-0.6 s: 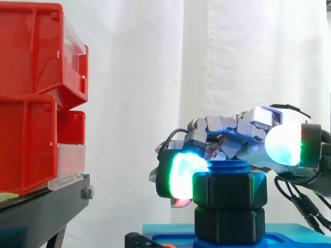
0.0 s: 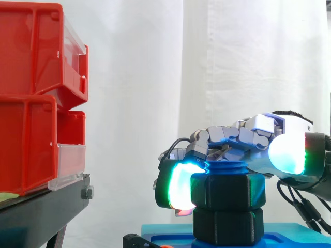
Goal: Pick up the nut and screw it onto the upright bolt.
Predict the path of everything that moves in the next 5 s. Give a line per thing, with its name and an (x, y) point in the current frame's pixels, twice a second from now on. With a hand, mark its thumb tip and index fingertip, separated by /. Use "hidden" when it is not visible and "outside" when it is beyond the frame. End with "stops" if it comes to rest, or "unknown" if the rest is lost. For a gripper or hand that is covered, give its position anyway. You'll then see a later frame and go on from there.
robot hand with glowing fingertips: (280, 154)/(185, 194) (281, 156)/(185, 196) (280, 145)/(184, 187) (286, 98)/(191, 142) (298, 63)/(209, 105) (318, 44)/(267, 82) (330, 35)/(310, 70) outside outside outside outside

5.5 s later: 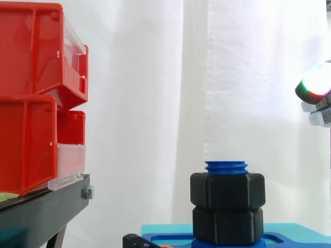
human hand: outside outside outside outside outside (315, 159)/(321, 179) (282, 163)/(179, 175) outside outside outside outside

